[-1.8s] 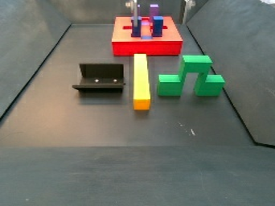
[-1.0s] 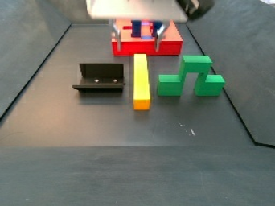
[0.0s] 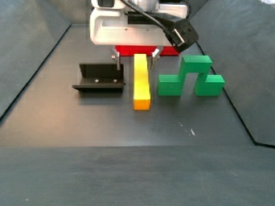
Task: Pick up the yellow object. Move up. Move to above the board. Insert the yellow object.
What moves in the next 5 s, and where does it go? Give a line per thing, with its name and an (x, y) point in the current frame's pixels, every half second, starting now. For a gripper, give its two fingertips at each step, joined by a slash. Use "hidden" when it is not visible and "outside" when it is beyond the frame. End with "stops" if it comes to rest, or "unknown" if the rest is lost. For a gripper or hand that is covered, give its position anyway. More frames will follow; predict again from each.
yellow bar: (141, 82) (141, 82) (141, 82) (141, 82) (143, 81) (144, 81) (146, 81) (148, 80) (150, 56) hidden hidden
gripper: (119, 67)/(149, 68) (121, 72)/(151, 73) (125, 75)/(154, 75) (127, 79)/(156, 78) (136, 80)/(149, 80) (135, 79)/(148, 79) (137, 79)/(150, 79) (140, 79)/(152, 79) (140, 56)/(154, 56) outside outside

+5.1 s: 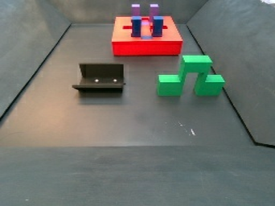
yellow bar: hidden hidden hidden hidden (141, 2) (145, 5) (147, 5) (149, 5) (147, 9) (147, 13) (145, 13)
gripper: outside outside outside outside outside (139, 6)/(150, 6) (141, 6)/(151, 6) (142, 5)/(152, 6) (141, 8)/(151, 8) (140, 10)/(151, 10) (138, 11)/(148, 11)

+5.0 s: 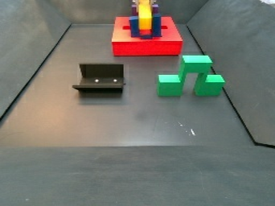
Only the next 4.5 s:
yellow bar: (145, 13) (146, 13) (147, 12) (147, 12) (145, 13) (146, 18) (147, 24) stops
gripper: (138, 11)/(148, 11) (139, 11)/(150, 11) (140, 11)/(151, 11) (140, 12)/(151, 12) (139, 14)/(149, 14) (140, 18)/(150, 17) (140, 24)/(150, 24) (140, 25)/(150, 24) (140, 24)/(150, 24) (139, 27)/(149, 26)

